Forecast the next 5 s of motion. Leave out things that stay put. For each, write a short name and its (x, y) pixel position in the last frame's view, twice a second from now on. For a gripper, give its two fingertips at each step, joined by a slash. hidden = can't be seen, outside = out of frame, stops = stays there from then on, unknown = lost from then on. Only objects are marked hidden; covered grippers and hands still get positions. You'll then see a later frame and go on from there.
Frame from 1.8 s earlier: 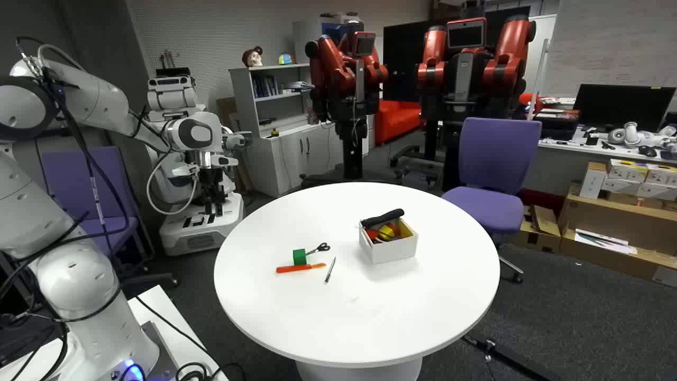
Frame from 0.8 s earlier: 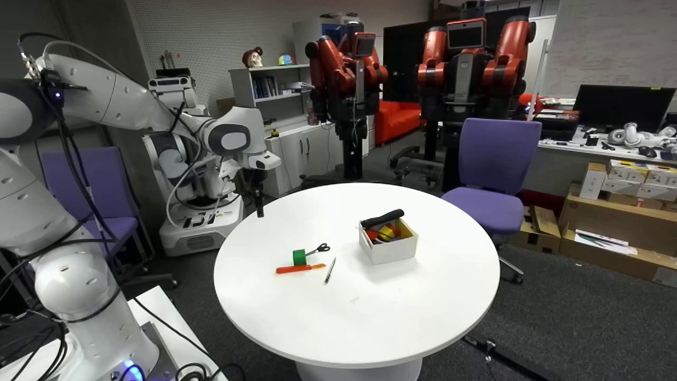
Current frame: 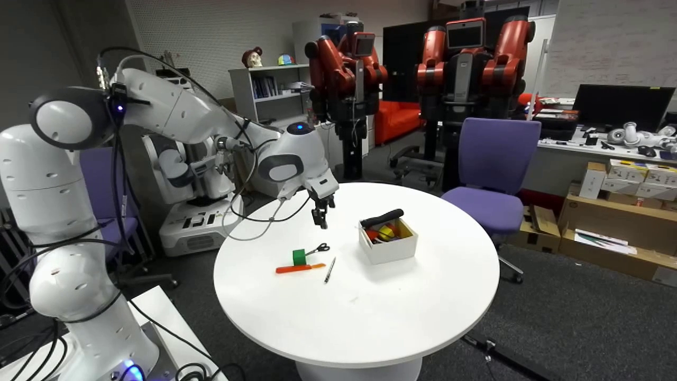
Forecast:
gripper: (326, 228)/(333, 209) (350, 228)/(360, 207) (363, 236)/(373, 214) (360, 233)/(371, 213) (353, 227)/(366, 209) (352, 237)/(366, 221) (352, 243)/(368, 228) (358, 251)/(375, 236) (361, 253)/(377, 237) (363, 251)/(377, 235) (358, 249)/(372, 234)

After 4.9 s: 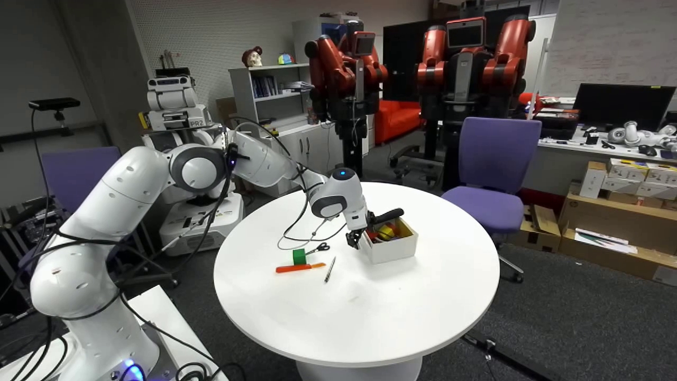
white box of assorted items: (387, 240) (387, 240) (387, 240) (388, 240) (378, 239) (366, 238) (353, 229) (331, 214) (313, 209) (293, 209) (266, 216)
gripper: (359, 249)/(372, 233) (355, 251)/(369, 237) (360, 252)/(374, 238) (365, 250)/(372, 242) (368, 246)/(370, 245) (363, 245)/(364, 244) (349, 232)/(350, 231) (319, 206)/(319, 205) (304, 201)/(304, 201) (285, 200)/(286, 199) (259, 204)/(260, 203)

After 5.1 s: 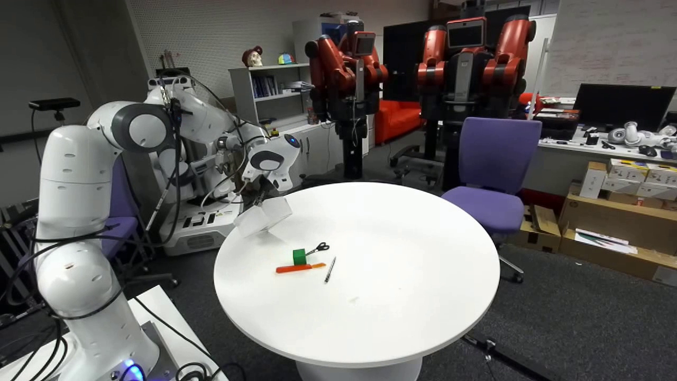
white box of assorted items: (262, 217) (256, 221) (264, 224) (270, 240) stops
gripper: (257, 205)/(257, 205) (251, 211)/(252, 210) (260, 214)/(261, 213) (261, 213)/(265, 204) (268, 209)/(273, 195) (293, 221)/(297, 208) (309, 224)/(314, 209) (313, 232)/(320, 217) (311, 252)/(319, 238) (300, 252)/(308, 238) (293, 260)/(301, 247)

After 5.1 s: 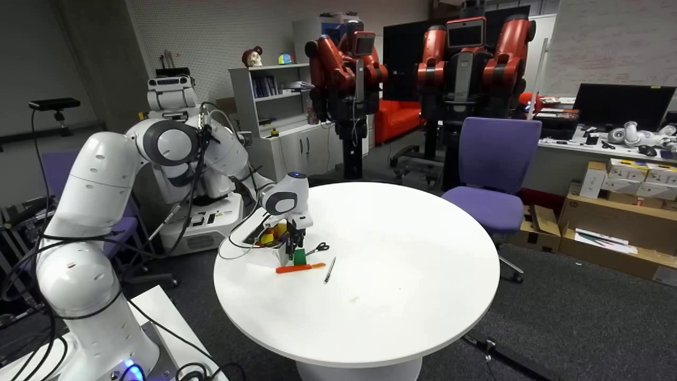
green block: (299, 257) (299, 259) (298, 261) (294, 238) (280, 208) (273, 216) (278, 242) (278, 246) (278, 246) (278, 246) hidden
gripper: (293, 260)/(301, 248) (294, 266)/(301, 255) (299, 269)/(303, 262) (296, 247)/(298, 241) (284, 209)/(284, 204) (277, 217)/(276, 213) (278, 227)/(277, 221) (279, 228)/(279, 219) (282, 246)/(284, 235) (297, 269)/(303, 255) (305, 280)/(312, 264)

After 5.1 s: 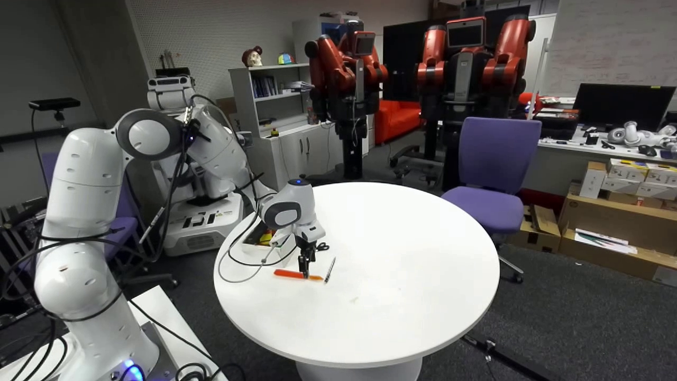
orange plastic utensil: (297, 275) (297, 275) (297, 275) (297, 275) (297, 275) (297, 275) (297, 275) (297, 275) (299, 272) (296, 254) (294, 241)
gripper: (308, 278)/(313, 262) (307, 274)/(312, 259) (291, 267)/(294, 252) (289, 268)/(291, 254) (288, 268)/(292, 255) (283, 274)/(288, 262) (284, 279)/(290, 267) (285, 281)/(289, 272) (288, 275)/(289, 272) (287, 263)/(288, 260) (275, 233)/(276, 231)

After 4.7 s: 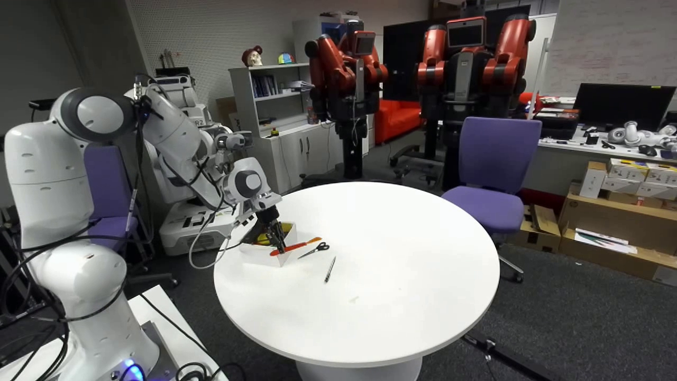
orange plastic utensil: (295, 247) (293, 238) (291, 229) (285, 225) (276, 224) (274, 227) (271, 230) stops
gripper: (284, 254)/(286, 251) (272, 230)/(272, 228) (280, 234)/(279, 232) (280, 233)/(279, 232) (269, 232)/(268, 232) (267, 234)/(266, 234) (262, 236)/(261, 236) (262, 237)/(258, 236) (272, 236)/(268, 232) (278, 231)/(275, 224) (286, 232)/(283, 221)

